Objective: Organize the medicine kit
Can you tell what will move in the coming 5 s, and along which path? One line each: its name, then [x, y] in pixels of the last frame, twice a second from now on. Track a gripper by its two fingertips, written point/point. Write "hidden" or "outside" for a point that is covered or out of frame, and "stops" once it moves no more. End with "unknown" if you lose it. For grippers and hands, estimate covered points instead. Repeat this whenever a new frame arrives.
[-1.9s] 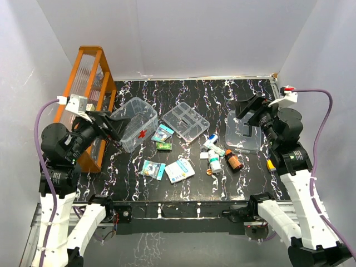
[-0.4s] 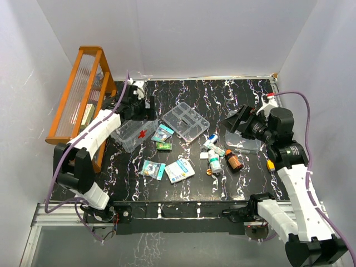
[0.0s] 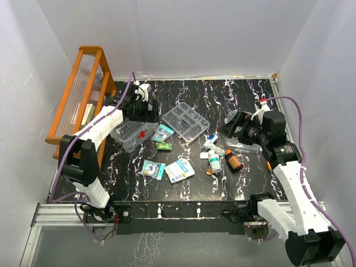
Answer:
clear first-aid box with red cross: [134, 124] [137, 128] [149, 133] stops
white bottle with green label: [214, 162] [214, 162] [214, 162] [214, 162] [213, 162] [213, 161] [203, 144] [172, 126] [140, 131] [141, 138] [141, 142]
clear pouch with teal header: [162, 133] [170, 136] [180, 148] stops
small green box: [164, 146] [165, 148] [167, 156] stops
robot's left gripper: [143, 120]/[159, 121] [153, 128]/[164, 131] [165, 137]/[174, 141] [160, 132]/[171, 139] [155, 114]/[170, 119] [152, 112]/[169, 116] [139, 107]/[157, 109] [111, 112]/[131, 108] [97, 108]/[119, 103] stops
robot's right gripper: [219, 128]/[233, 134] [217, 132]/[231, 138] [216, 139]/[229, 143] [211, 156]/[223, 158] [211, 160]/[219, 161] [209, 160]/[218, 161] [208, 150]/[215, 151] [167, 118]/[174, 118] [138, 134]/[145, 133] [136, 139]/[143, 137] [138, 146]/[145, 145]

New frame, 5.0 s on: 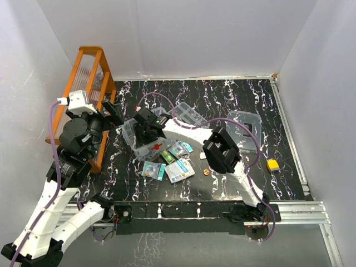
white bottle with green label: [141, 142] [141, 144] [140, 147] [142, 147] [146, 144] [149, 142] [149, 143] stops
brown bottle with orange cap: hidden hidden hidden [234, 160] [234, 160] [234, 160] [234, 160] [232, 160] [232, 155] [229, 140] [216, 125]
robot's left gripper: [97, 108]/[120, 103] [97, 108]/[121, 103] [96, 107]/[120, 103] [97, 102]/[122, 99] [122, 105]/[143, 109] [133, 109]/[153, 112] [134, 107]/[154, 109] [134, 108]/[154, 109] [133, 107]/[153, 109] [128, 108]/[148, 108] [114, 124]/[134, 118]
robot's right gripper: [138, 146]/[145, 145] [136, 148]/[145, 146] [134, 146]/[143, 144] [139, 129]/[150, 128] [204, 132]/[220, 135] [228, 149]/[244, 155] [227, 158]/[240, 163] [224, 161]/[236, 166] [228, 156]/[236, 160] [226, 142]/[233, 146] [213, 129]/[220, 131]

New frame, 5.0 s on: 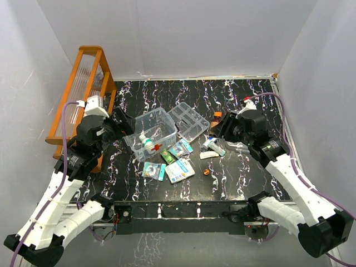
brown bottle with orange cap: [215, 123] [178, 112] [139, 123] [138, 133] [137, 138] [138, 139] [138, 141] [140, 143] [140, 143] [138, 145] [137, 145]
robot's left gripper: [115, 125]/[134, 118] [116, 127]/[132, 120] [99, 119]/[115, 109] [91, 116]/[109, 105] [92, 117]/[110, 105] [91, 117]/[108, 105] [90, 117]/[108, 105] [91, 117]/[109, 105] stops
robot's right gripper: [212, 129]/[219, 130] [177, 118]/[184, 118] [140, 130]/[147, 127] [138, 141]/[145, 139] [137, 147]/[144, 144] [135, 148]/[144, 145] [134, 146]/[143, 144] [140, 136]/[153, 133] [136, 142]/[150, 138] [136, 144]/[150, 139] [138, 146]/[151, 142]

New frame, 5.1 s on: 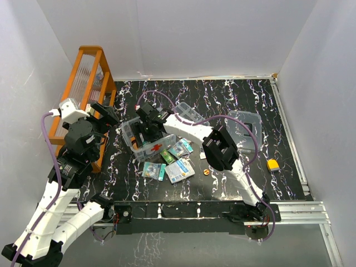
white and blue gauze packet: [180, 170] [180, 170] [180, 170] [180, 170] [180, 170] [180, 170] [183, 171] [197, 162] [193, 149] [191, 144] [191, 140]
robot's left gripper: [92, 118]/[110, 106] [91, 118]/[111, 106] [99, 113]/[121, 106] [124, 107]/[145, 112] [147, 111]/[163, 121] [152, 112]/[166, 123] [162, 120]/[174, 131] [176, 134]/[186, 148] [178, 138]/[191, 148] [182, 138]/[194, 147] [186, 141]/[193, 146]
robot's right gripper: [138, 147]/[151, 142] [136, 142]/[152, 138] [145, 127]/[160, 125] [186, 146]/[199, 149] [187, 168]/[196, 169] [188, 170]/[193, 170] [194, 169]/[195, 169] [195, 154]/[196, 154] [197, 138]/[197, 139] [196, 135]/[196, 136] [195, 132]/[196, 134]

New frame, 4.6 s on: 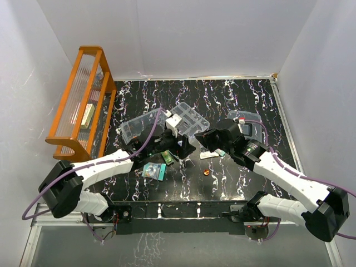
white and blue gauze packet: [190, 142] [191, 139] [191, 136] [175, 122] [155, 121] [157, 128] [160, 134] [160, 137] stops
robot's left gripper: [184, 138]/[195, 148] [187, 140]/[193, 145] [188, 141]/[190, 142] [169, 123]/[171, 123] [152, 126]/[154, 126] [159, 133]/[160, 133] [161, 137]/[165, 135] [150, 140]/[164, 136] [149, 140]/[158, 137] [146, 130]/[158, 128] [143, 113]/[162, 114]
robot's right gripper: [196, 134]/[196, 135] [195, 132]/[196, 133] [196, 126]/[200, 139] [201, 119]/[208, 130] [200, 122]/[208, 132] [197, 126]/[205, 136] [196, 126]/[205, 135] [197, 126]/[205, 135] [197, 126]/[205, 135] [200, 128]/[213, 136] [204, 138]/[215, 143]

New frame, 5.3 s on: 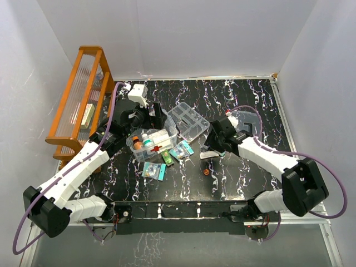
clear pouch with teal header: [181, 150] [181, 150] [179, 150] [179, 147] [182, 147] [190, 148] [191, 140] [186, 139] [182, 136] [168, 124] [154, 121]
robot's left gripper: [146, 113]/[166, 115] [148, 114]/[168, 117] [149, 114]/[168, 117] [148, 113]/[167, 116] [145, 110]/[165, 113] [157, 118]/[174, 122] [174, 136]/[185, 138] [179, 142]/[185, 142] [181, 142]/[182, 142] [165, 126]/[166, 125] [153, 127]/[155, 127]
robot's right gripper: [206, 143]/[212, 146] [195, 144]/[203, 149] [182, 151]/[188, 155] [179, 148]/[187, 152] [184, 149]/[186, 150] [195, 152]/[197, 153] [194, 144]/[196, 145] [189, 141]/[191, 141] [186, 141]/[191, 141] [189, 134]/[197, 134] [189, 136]/[196, 137]

